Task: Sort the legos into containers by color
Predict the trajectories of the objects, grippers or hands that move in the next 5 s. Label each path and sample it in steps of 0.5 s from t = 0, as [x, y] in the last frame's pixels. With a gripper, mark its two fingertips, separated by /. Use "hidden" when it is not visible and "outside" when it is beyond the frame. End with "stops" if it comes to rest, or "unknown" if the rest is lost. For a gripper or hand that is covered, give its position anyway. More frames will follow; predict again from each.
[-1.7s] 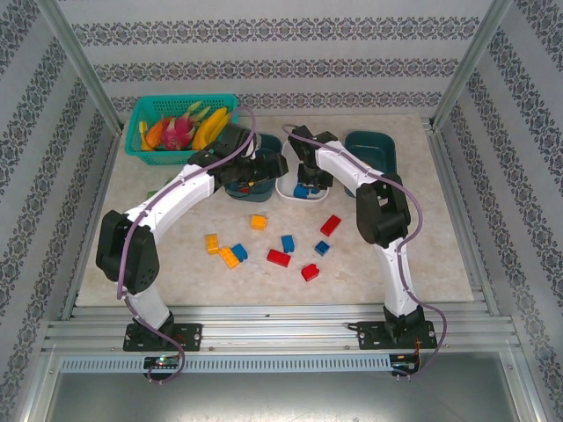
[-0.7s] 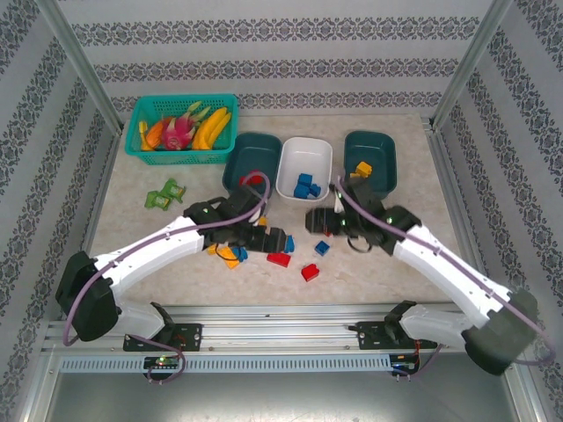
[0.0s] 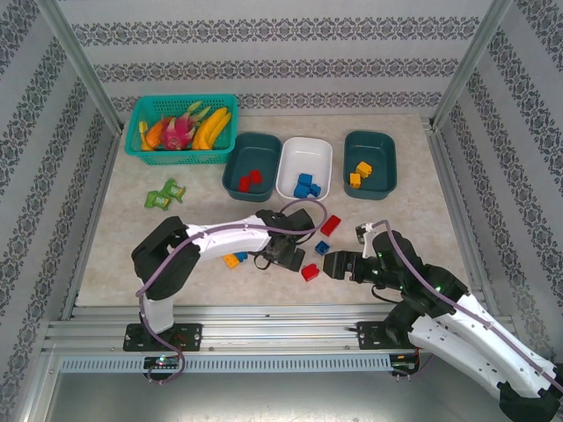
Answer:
robot's left gripper: [263, 252]/[291, 263] [269, 256]/[290, 265] [265, 242]/[283, 248] [254, 165]/[272, 165] [244, 162]/[260, 161] [242, 166]/[262, 165] [230, 155]/[254, 150] [167, 245]/[194, 233] [156, 280]/[182, 269] [158, 283]/[185, 276] [157, 287]/[183, 280]
robot's right gripper: [323, 261]/[345, 262] [324, 262]/[345, 264] [321, 258]/[342, 260] [291, 202]/[312, 208] [289, 172]/[308, 182] [286, 174]/[304, 184] [276, 198]/[296, 201] [227, 241]/[245, 236] [208, 244]/[227, 240] [205, 245]/[222, 240] [211, 243]/[219, 241]

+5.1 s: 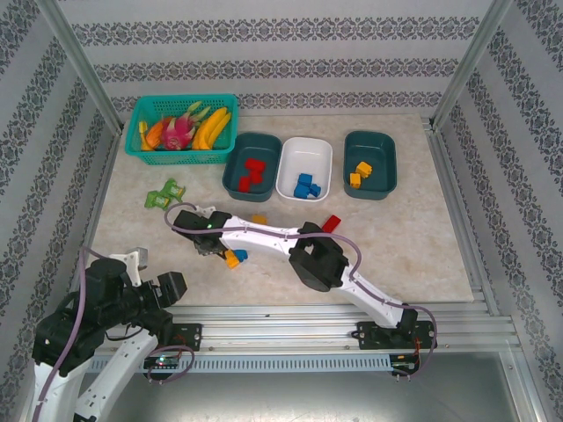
robot's left gripper: [159, 287]/[185, 280] [198, 234]/[221, 225] [279, 186]/[304, 180] [317, 164]/[341, 158] [318, 166]/[342, 161] [305, 168]/[330, 163] [261, 201]/[287, 198] [231, 238]/[255, 233] [231, 253]/[251, 247] [232, 256]/[250, 249] [237, 252]/[251, 247]
robot's right gripper: [211, 241]/[219, 239] [250, 177]/[260, 177] [354, 172]/[362, 175] [373, 182]/[380, 186] [367, 179]/[379, 184] [366, 150]/[382, 157] [335, 188]/[355, 192] [302, 247]/[320, 246] [293, 255]/[312, 253] [288, 252]/[307, 251] [289, 251]/[307, 250]

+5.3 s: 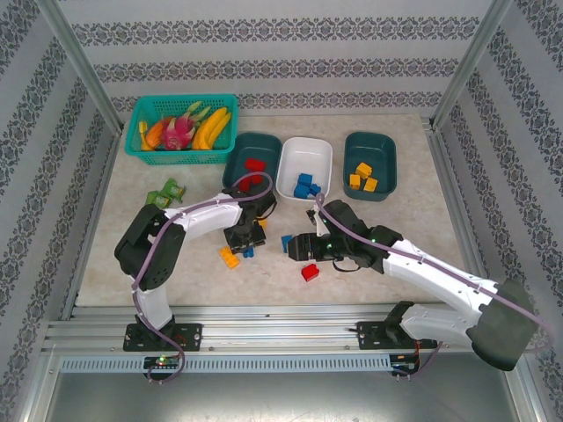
blue lego brick: [247, 250] [255, 236] hidden hidden hidden [291, 185] stops
robot's left gripper: [241, 251]/[254, 246] [251, 236]/[259, 235] [291, 178]/[299, 178] [291, 172]/[299, 172] [285, 180]/[297, 182] [276, 160]/[300, 159] [203, 230]/[229, 224] [164, 273]/[188, 262] [158, 279]/[181, 268] [185, 259]/[209, 252] [262, 191]/[285, 185]
robot's right gripper: [290, 250]/[308, 249] [309, 226]/[328, 228] [345, 184]/[362, 193] [340, 179]/[357, 190] [336, 180]/[352, 190] [328, 190]/[346, 197] [270, 237]/[290, 232] [217, 262]/[239, 251] [226, 262]/[237, 256] [237, 239]/[246, 235] [333, 170]/[343, 172]

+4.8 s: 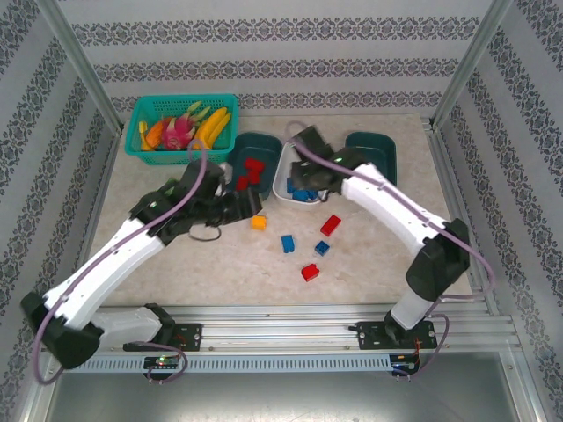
robot's left gripper: [235, 212]/[258, 205] [299, 173]/[321, 167] [326, 162]/[347, 156] [325, 167]/[346, 162] [307, 171]/[329, 165] [271, 204]/[294, 200] [293, 255]/[313, 271] [302, 262]/[317, 279] [307, 266]/[313, 274] [292, 195]/[301, 198] [264, 163]/[273, 162]
robot's right gripper: [297, 180]/[306, 180] [364, 165]/[373, 167] [376, 162]/[385, 163] [372, 164]/[386, 166] [370, 141]/[387, 144] [338, 172]/[358, 174] [352, 259]/[371, 271] [360, 269]/[378, 284] [359, 266]/[378, 281] [331, 217]/[350, 229] [306, 167]/[323, 179]

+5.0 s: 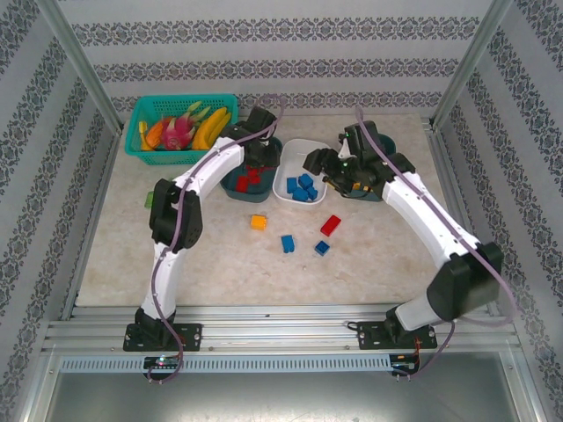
blue lego brick: [288, 244] [288, 244] [288, 244] [288, 244] [288, 244] [288, 244] hidden hidden [299, 168] stops
robot's left gripper: [264, 163]/[274, 162] [262, 169]/[272, 167] [258, 170]/[274, 168] [235, 171]/[258, 166] [210, 241]/[234, 233] [211, 243]/[234, 235] [223, 226]/[245, 217] [247, 188]/[269, 177] [253, 182]/[275, 172] [252, 179]/[274, 170] [280, 202]/[303, 204]
robot's right gripper: [306, 168]/[323, 180] [298, 158]/[314, 171] [295, 160]/[312, 171] [282, 211]/[304, 212] [280, 248]/[300, 244] [284, 247]/[293, 244] [291, 204]/[301, 203] [305, 160]/[313, 161] [295, 169]/[306, 171] [297, 147]/[311, 150] [326, 195]/[342, 198]

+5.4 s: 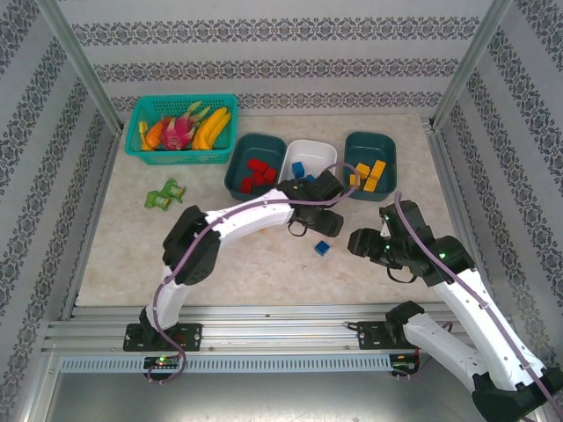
long red lego brick: hidden hidden [332, 222] [315, 194] [278, 159] [269, 155] [272, 159] stops
robot's left gripper: [312, 219]/[333, 228] [320, 220]/[338, 230] [326, 224]/[335, 228] [317, 180]/[327, 182] [268, 155]/[277, 154] [261, 151]/[270, 147] [264, 155]/[274, 149] [241, 143]/[262, 132] [197, 236]/[222, 225] [189, 247]/[213, 237] [191, 250]/[215, 240]
robot's right gripper: [352, 244]/[371, 250] [357, 255]/[378, 263] [358, 255]/[378, 262] [340, 239]/[357, 245] [306, 184]/[322, 191] [293, 154]/[309, 162] [296, 150]/[311, 158] [280, 175]/[300, 178] [248, 211]/[274, 212] [248, 220]/[268, 222] [252, 221]/[264, 223]

